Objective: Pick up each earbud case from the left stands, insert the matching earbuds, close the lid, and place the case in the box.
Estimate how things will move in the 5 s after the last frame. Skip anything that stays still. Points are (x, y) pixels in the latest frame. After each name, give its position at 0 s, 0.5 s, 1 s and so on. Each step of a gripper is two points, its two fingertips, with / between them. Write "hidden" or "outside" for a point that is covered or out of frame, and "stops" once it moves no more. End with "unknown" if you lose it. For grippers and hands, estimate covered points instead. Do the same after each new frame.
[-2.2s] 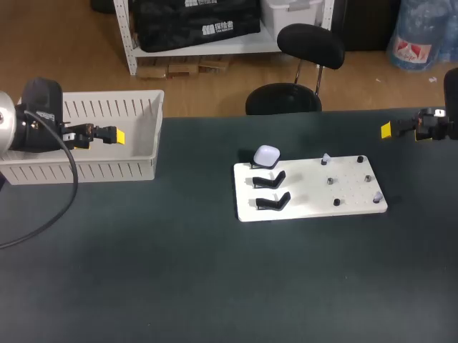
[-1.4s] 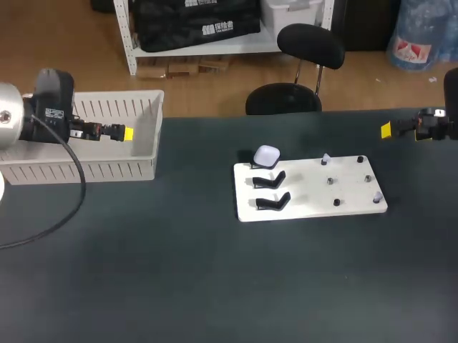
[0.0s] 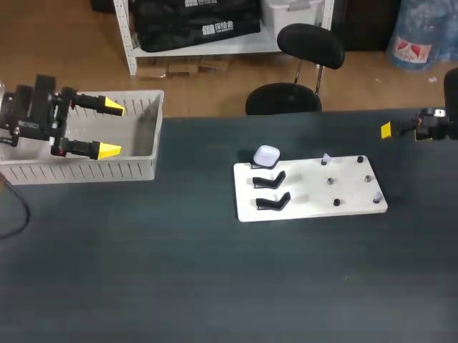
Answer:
robot's left gripper: (124, 112)/(120, 147) (157, 116)/(156, 149) (195, 122)/(195, 149) (217, 127)/(219, 154) (218, 128)/(220, 155) (234, 133)/(237, 158) (251, 135)/(254, 161) (257, 139)/(262, 165) (262, 146)/(266, 171) (264, 148)/(268, 168) (266, 151)/(269, 167)

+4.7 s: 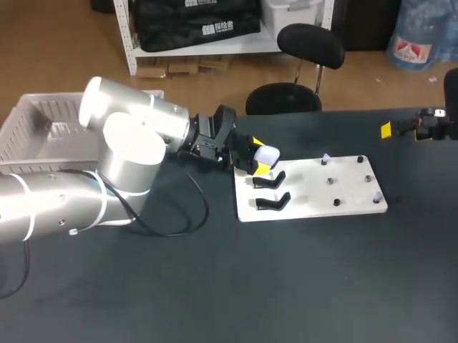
lavender earbud case: (266, 156) (266, 156) (267, 156) (267, 153) (264, 145) (269, 135) (278, 127) (284, 126) (285, 128) (283, 124) (268, 111)
robot's left gripper: (265, 150)/(268, 168) (266, 151)/(269, 166) (268, 153)/(270, 165) (268, 156)/(269, 163) (266, 148)/(267, 155) (270, 137)/(271, 145) (280, 126)/(281, 135) (285, 126)/(286, 135) (288, 130)/(289, 139) (285, 127)/(286, 136) (272, 114)/(273, 122)
robot's right gripper: (385, 134)/(417, 137) (385, 134)/(417, 137) (385, 134)/(417, 137) (385, 134)/(417, 137) (385, 134)/(417, 137) (377, 136)/(408, 137) (326, 144)/(357, 144) (301, 142)/(331, 141) (298, 138)/(327, 138) (311, 128)/(341, 127) (349, 141)/(383, 134)

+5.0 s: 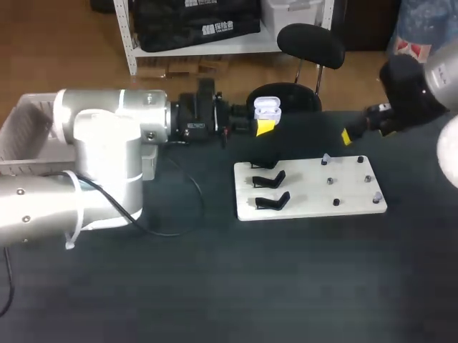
robot's left gripper: (272, 114)/(273, 122) (271, 115)/(273, 123) (274, 124)/(276, 132) stops
robot's right gripper: (349, 141)/(383, 134) (367, 161)/(406, 151) (371, 170)/(412, 158) (374, 183)/(417, 171) (373, 201)/(415, 183) (374, 202)/(398, 191) (373, 204)/(392, 195) (374, 204)/(389, 196) (376, 203)/(387, 197) (378, 195)/(384, 192) (378, 179)/(386, 176)

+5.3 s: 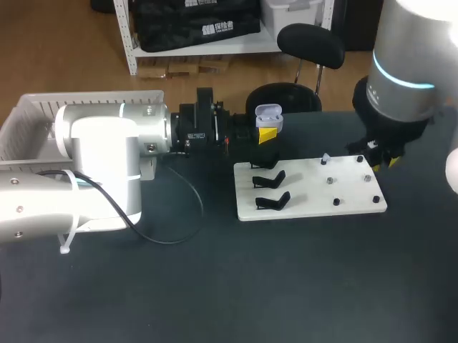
lavender earbud: hidden hidden (367, 151) (348, 144) (342, 140) (319, 129) (297, 119) (283, 112) (278, 108) stops
robot's right gripper: (378, 165)/(387, 162) (379, 163)/(387, 160) (363, 153)/(372, 154) (341, 145)/(349, 148) (346, 144)/(354, 148) (323, 130)/(331, 133) (293, 118)/(302, 120) (284, 112)/(293, 113) (274, 109)/(283, 110) (275, 111)/(283, 112) (274, 113)/(282, 114)

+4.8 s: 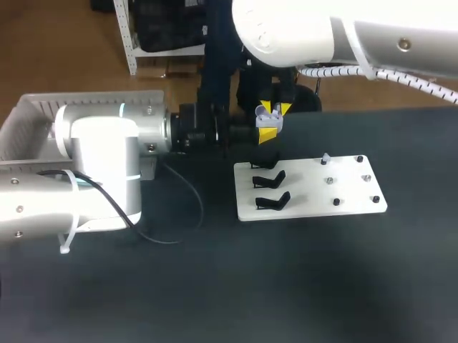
robot's right gripper: (276, 112)/(284, 113) (275, 113)/(283, 114) (275, 116)/(283, 117) (274, 120)/(282, 121) (259, 109)/(296, 112) (302, 114)/(350, 121) (322, 131)/(365, 142) (315, 146)/(356, 158) (311, 155)/(350, 166) (313, 159)/(342, 167) (317, 160)/(336, 165)

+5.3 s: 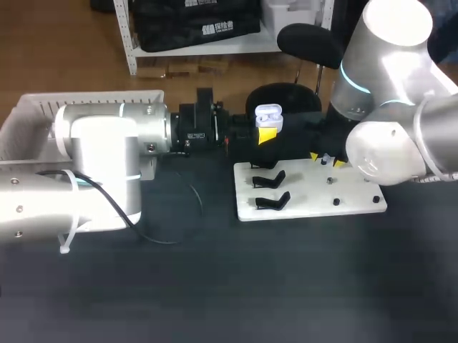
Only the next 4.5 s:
lavender earbud: (326, 158) (326, 158) (326, 158) (326, 156) (332, 147) (338, 136) (322, 123) (293, 106) (271, 112) (266, 114)
robot's right gripper: (318, 160)/(336, 165) (318, 159)/(335, 164) (321, 161)/(332, 165) (324, 161)/(330, 163) (328, 148)/(335, 149) (334, 139)/(342, 138) (326, 119)/(334, 117) (286, 107)/(293, 104) (264, 114)/(271, 111) (261, 114)/(268, 111)

